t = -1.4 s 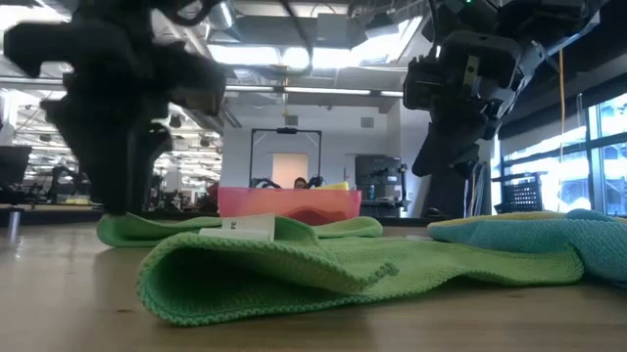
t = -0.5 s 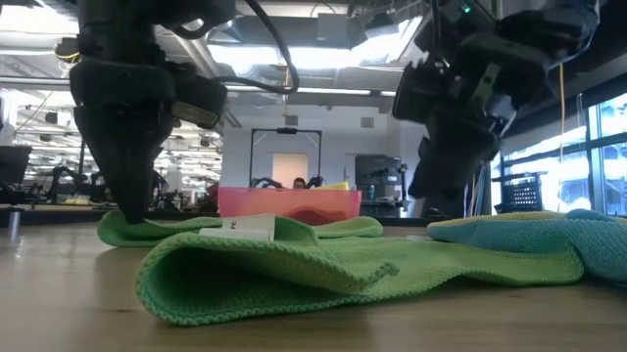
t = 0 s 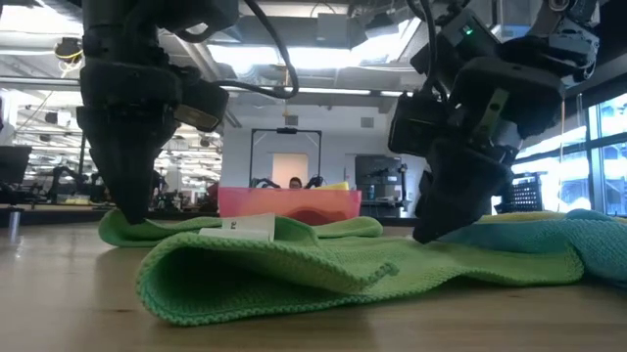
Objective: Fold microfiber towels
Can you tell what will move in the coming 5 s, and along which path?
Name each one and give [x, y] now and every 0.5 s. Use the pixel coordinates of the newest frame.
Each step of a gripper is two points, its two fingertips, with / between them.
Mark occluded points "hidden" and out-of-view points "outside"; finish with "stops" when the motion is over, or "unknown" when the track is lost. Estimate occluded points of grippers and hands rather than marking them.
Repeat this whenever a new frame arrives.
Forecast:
green microfiber towel: [309, 262] [308, 262] [307, 262] [285, 261] [231, 257] [217, 254] stops
robot's left gripper: [131, 223]/[135, 222] [121, 231]/[128, 233] [113, 234]/[116, 235] [121, 216]/[122, 216] [118, 197]/[118, 197] [124, 198]/[124, 198] [127, 181]/[130, 183] [132, 176]/[134, 177] [124, 191]/[122, 192] [129, 193]/[126, 195] [131, 193]/[128, 195]
robot's right gripper: [419, 240]/[418, 241] [416, 238]/[416, 239] [409, 234]/[408, 236] [413, 249]/[413, 250] [418, 254]/[417, 255] [428, 260]/[427, 261] [382, 227]/[382, 228] [350, 197]/[345, 202] [318, 220]/[306, 206] [294, 224]/[281, 208] [280, 229]/[268, 215]

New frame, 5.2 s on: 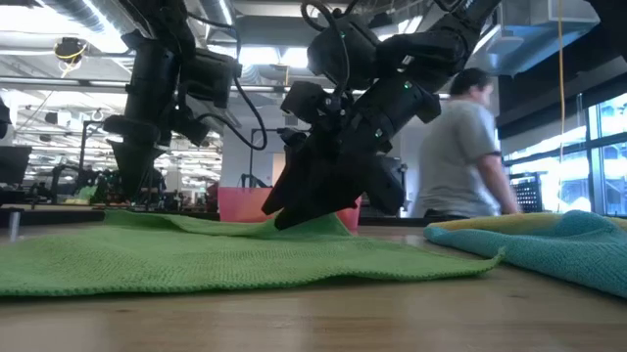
green microfiber towel: [216, 253] [216, 254] [216, 254] [218, 252] [219, 250] [219, 250] [220, 247] [225, 234] [223, 219] [214, 207] [223, 215]
robot's left gripper: [134, 193]/[130, 195] [125, 194]/[123, 193] [112, 201]/[108, 199] [140, 187]/[130, 182] [134, 205]/[124, 204] [135, 215]/[126, 216] [141, 208]/[141, 208] [125, 170]/[125, 170] [90, 140]/[90, 140] [71, 109]/[71, 109] [60, 136]/[60, 136]
robot's right gripper: [277, 227]/[266, 214] [274, 224]/[272, 221] [295, 238]/[294, 238] [290, 229]/[290, 229] [279, 209]/[279, 209] [281, 210]/[281, 210] [284, 191]/[284, 191] [328, 174]/[328, 174] [354, 155]/[353, 156] [395, 134]/[394, 135] [452, 193]/[451, 195]

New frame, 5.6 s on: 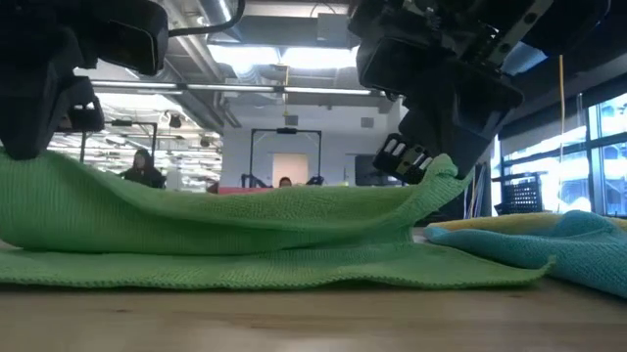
green microfiber towel: [235, 233] [265, 228] [278, 230] [276, 239] [263, 242] [248, 238] [306, 266] [306, 266] [299, 263] [281, 256] [213, 246]
robot's left gripper: [23, 158]/[23, 158] outside outside outside outside outside outside [74, 197]/[59, 185] [119, 238]/[113, 237] [125, 244]/[125, 244] [97, 230]/[96, 238]
robot's right gripper: [456, 177]/[454, 178] [495, 145]/[492, 147] [509, 160]/[506, 162] [557, 195]/[549, 199] [604, 226]/[589, 232] outside/[538, 220] outside/[541, 226] [475, 177]/[448, 205] [408, 240]/[400, 246] [390, 243]/[387, 246] [370, 230]/[369, 235]

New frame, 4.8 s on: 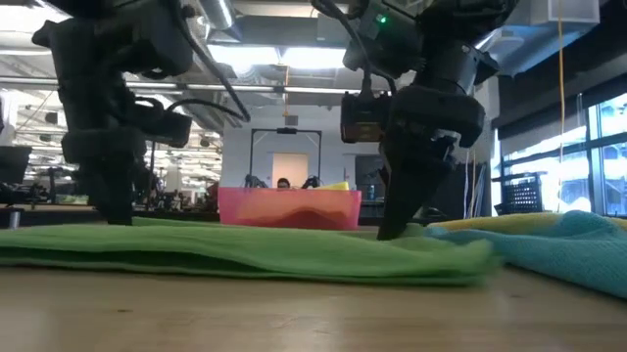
green microfiber towel: [240, 251] [171, 239] [171, 239] [171, 239] [169, 240] [176, 242] [181, 241] [184, 228] [165, 215] [115, 203] [91, 199]
robot's left gripper: [112, 240]/[112, 246] [91, 207]/[89, 217] [111, 183]/[114, 185] [132, 161]/[140, 154] [138, 159]/[153, 150] [145, 155]/[160, 145] [191, 119]/[201, 101] [171, 117]/[178, 99] [167, 120]/[174, 103] [157, 65]/[157, 42] [156, 5]/outside
robot's right gripper: [385, 240]/[383, 244] [324, 184]/[327, 194] [309, 186]/[329, 211] [309, 216]/[323, 242] [304, 235]/[314, 258] [323, 227]/[326, 233] [301, 184]/[302, 186] [240, 157]/[241, 158] [215, 150]/[215, 150] [135, 129]/[135, 131] [94, 118]/[95, 120]

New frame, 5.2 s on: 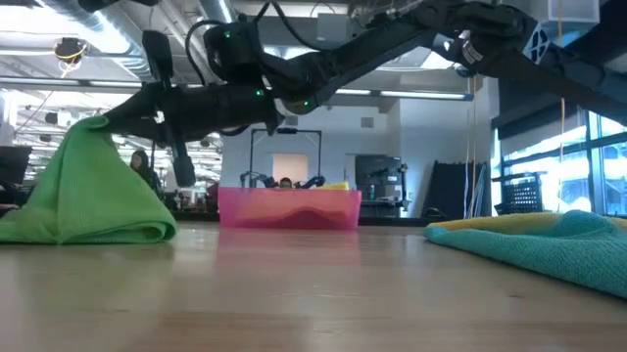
green microfiber towel: [85, 197] [81, 197] [79, 195] [78, 203] [77, 214] [76, 225] [118, 228] [207, 229] [255, 229] stops
robot's left gripper: [156, 4]/outside [155, 5]/outside outside [158, 6]/outside [159, 6]/outside [157, 7]/outside [158, 6]/outside [165, 8]/outside [177, 33]/[181, 18] [210, 71]/[205, 59] [222, 162]/[204, 164]
robot's right gripper: [92, 120]/[92, 123] [93, 126]/[94, 128] [95, 120]/[96, 124] [82, 71]/[90, 118] [84, 116]/[106, 167] [90, 121]/[111, 178] [133, 204]/[171, 247] [328, 223]/[332, 235] [335, 166]/[337, 181] [372, 110]/[365, 129] [430, 116]/[429, 130]

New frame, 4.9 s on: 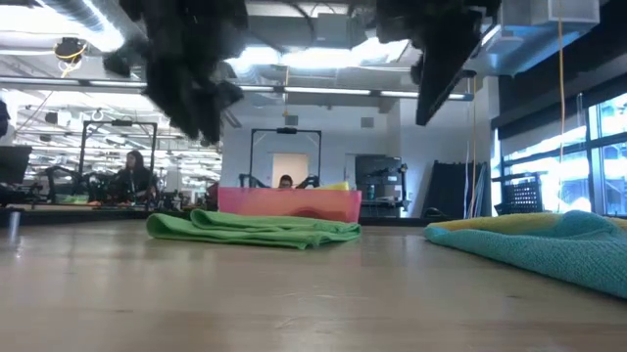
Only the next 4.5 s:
robot's left gripper: [214, 146]/[196, 142] [216, 180]/[197, 180] [208, 186]/[189, 184] [211, 200]/[192, 202] [217, 209]/[199, 213] [223, 207]/[207, 211] [211, 218]/[195, 221] [216, 216]/[201, 220] [211, 220]/[195, 224] [211, 220]/[195, 224]
robot's right gripper: [425, 113]/[421, 126] [442, 133]/[443, 146] [368, 111]/[372, 125] [324, 175]/[323, 177] [331, 223]/[328, 218] [321, 228]/[322, 220] [324, 242]/[323, 235] [323, 243]/[323, 238] [313, 232]/[313, 231] [313, 234]/[313, 232]

